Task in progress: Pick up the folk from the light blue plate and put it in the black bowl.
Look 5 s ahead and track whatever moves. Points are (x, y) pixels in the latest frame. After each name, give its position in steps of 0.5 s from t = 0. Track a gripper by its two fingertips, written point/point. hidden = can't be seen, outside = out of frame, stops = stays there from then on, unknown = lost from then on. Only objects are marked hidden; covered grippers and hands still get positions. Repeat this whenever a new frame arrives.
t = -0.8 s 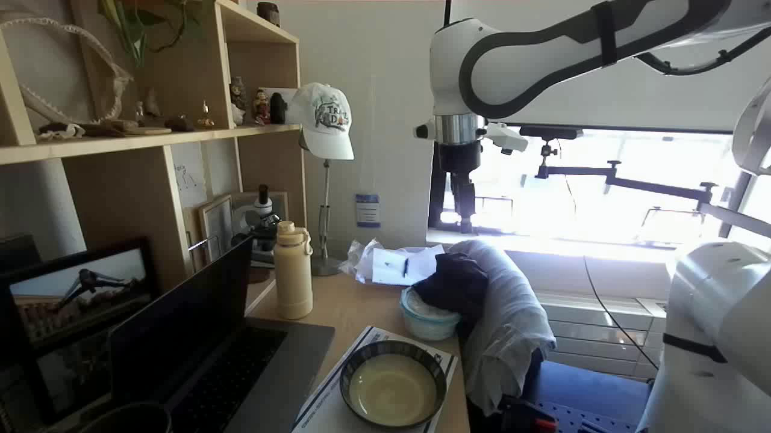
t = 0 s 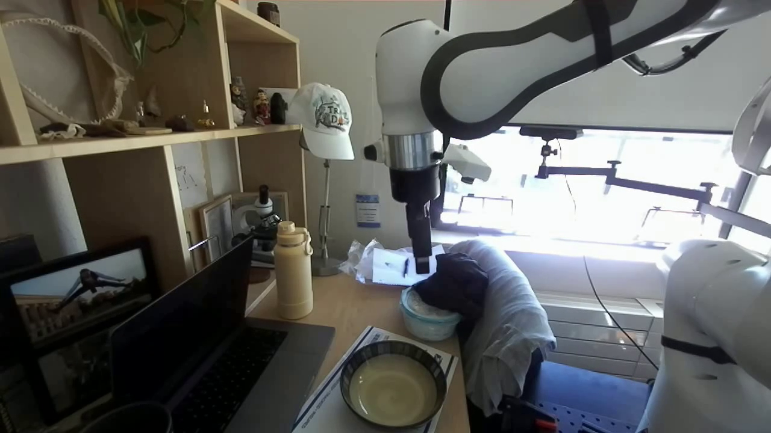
gripper: (415, 245)/(421, 271) (366, 315)/(357, 349) (332, 409)/outside outside outside outside outside outside outside outside outside

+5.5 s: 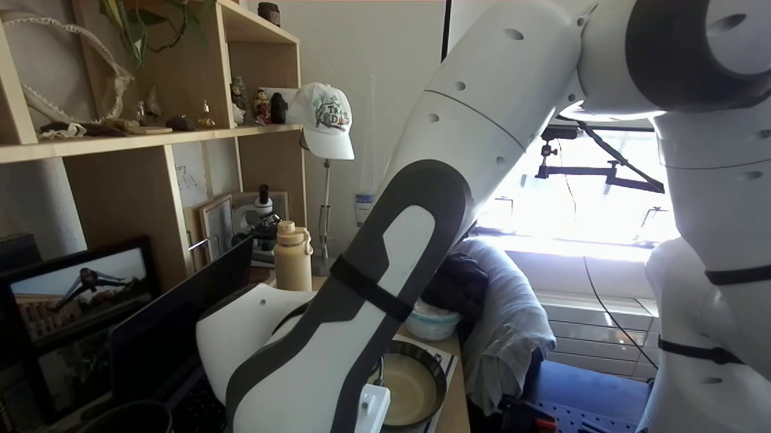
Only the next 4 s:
metal fork with white handle: hidden hidden (384, 396) (410, 392) (452, 386) (438, 396) (422, 397) (412, 395) (412, 395)
gripper: outside outside outside (419, 363)/(418, 365) (454, 381)/(453, 384) (442, 393)/(440, 395) (430, 403)/(429, 403) (429, 404)/(416, 410) (414, 358)/(385, 379)

